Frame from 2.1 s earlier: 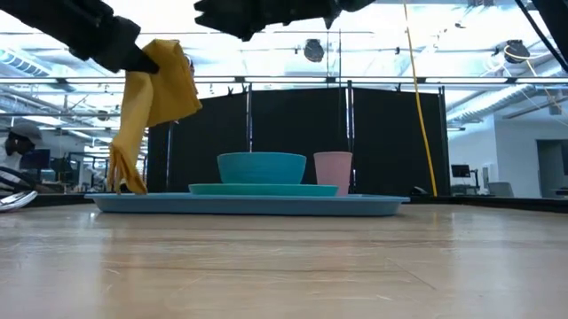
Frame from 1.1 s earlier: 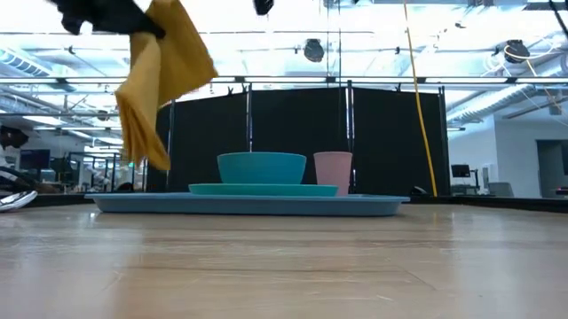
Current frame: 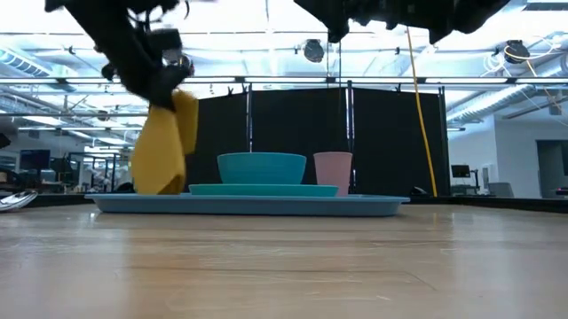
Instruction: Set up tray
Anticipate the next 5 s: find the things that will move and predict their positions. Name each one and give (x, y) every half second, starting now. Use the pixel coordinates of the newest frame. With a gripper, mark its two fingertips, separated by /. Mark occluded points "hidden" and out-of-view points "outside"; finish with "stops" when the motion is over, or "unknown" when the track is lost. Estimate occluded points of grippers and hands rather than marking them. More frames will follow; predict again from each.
yellow cloth napkin: (165, 146) (146, 149) (159, 165) (175, 181) (172, 182) (165, 186) (165, 186) (165, 186) (165, 186) (156, 191) (154, 192)
left gripper: (173, 110)/(177, 107) (160, 109)/(164, 106) (173, 138)/(178, 136) (193, 169)/(199, 166) (193, 163)/(200, 160) (185, 146)/(190, 144) (165, 172)/(170, 170) (173, 175)/(177, 173) (172, 180)/(177, 178) (162, 191)/(168, 189) (170, 187)/(175, 185)
right gripper: (294, 1)/(304, 0) (295, 10)/(306, 0) (298, 15)/(310, 0) (302, 27)/(313, 7) (302, 27)/(313, 7) (302, 29)/(313, 9) (302, 29)/(313, 9) (302, 29)/(313, 9) (302, 30)/(313, 11) (302, 35)/(312, 15) (302, 35)/(312, 17)

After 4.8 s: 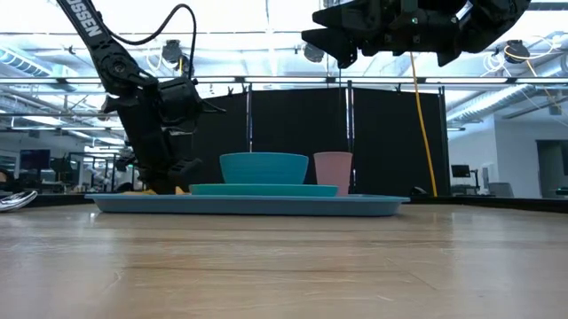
yellow cloth napkin: (154, 193) (152, 191) (152, 191) (151, 192) (146, 192) (139, 191) (136, 191) (135, 191) (138, 192) (142, 193) (144, 193)
left gripper: (168, 195)/(174, 193) (173, 175)/(178, 173) (163, 183)/(168, 181) (161, 194)/(167, 192) (157, 195)/(163, 193) (151, 194)/(157, 193) (160, 169)/(164, 167) (164, 175)/(168, 173) (166, 192)/(171, 191) (173, 194)/(179, 192) (177, 184)/(182, 181)

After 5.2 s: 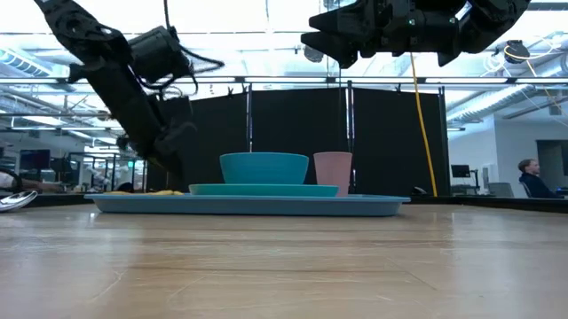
left gripper: (179, 180)/(184, 177) (174, 132)/(178, 129) (171, 110)/(175, 108) (170, 107)/(174, 104) (169, 104)/(173, 100) (162, 100)/(167, 96) (159, 96)/(163, 90) (159, 93)/(163, 87) (159, 86)/(164, 80) (130, 93)/(138, 86) (111, 70)/(120, 61)
right gripper: (301, 38)/(309, 21) (301, 30)/(307, 11) (334, 28)/(340, 13) (390, 29)/(396, 22) (446, 31)/(452, 32) (469, 43)/(475, 46) stops

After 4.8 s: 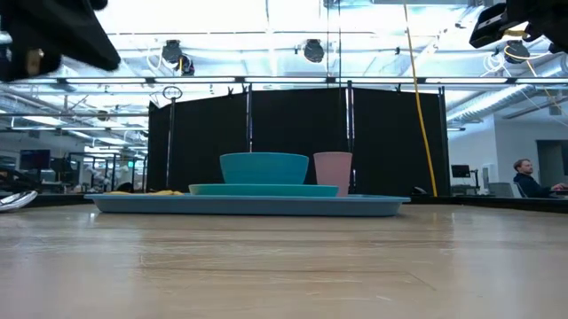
fork with orange handle: (11, 203) (11, 203) (11, 203) (11, 203) (11, 203) (11, 203) (11, 203) (11, 203) (11, 204) (20, 186) (42, 147)
left gripper: (111, 70)/(120, 61) outside outside outside outside outside outside outside outside outside (28, 150)/(33, 147)

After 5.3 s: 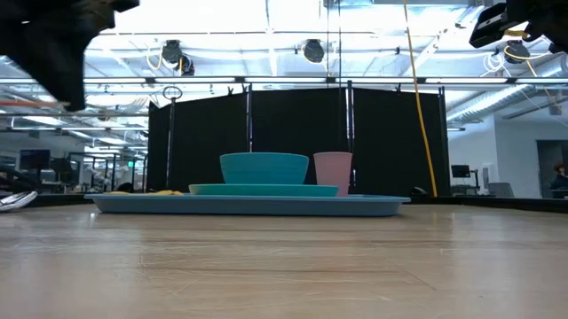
fork with orange handle: (64, 107) (114, 97) (147, 113) (148, 134) (149, 154) (150, 175) (151, 177) (153, 191) stops
left gripper: (71, 111)/(83, 108) (125, 101)/(134, 99) (154, 113)/(162, 112) (154, 134)/(162, 132) (154, 154)/(162, 152) (154, 175)/(162, 173) (157, 178)/(164, 176) (151, 192)/(158, 190) (153, 197)/(161, 195) stops

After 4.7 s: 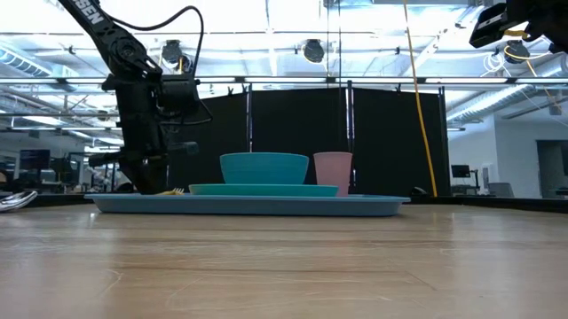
left gripper: (154, 198)/(162, 196) (153, 198)/(161, 196) (153, 198)/(161, 197) (151, 198)/(162, 196) (145, 198)/(167, 195) (146, 194)/(167, 191) (143, 189)/(163, 186) (125, 180)/(147, 177) (106, 171)/(130, 168) (65, 172)/(89, 168) (29, 174)/(49, 171)

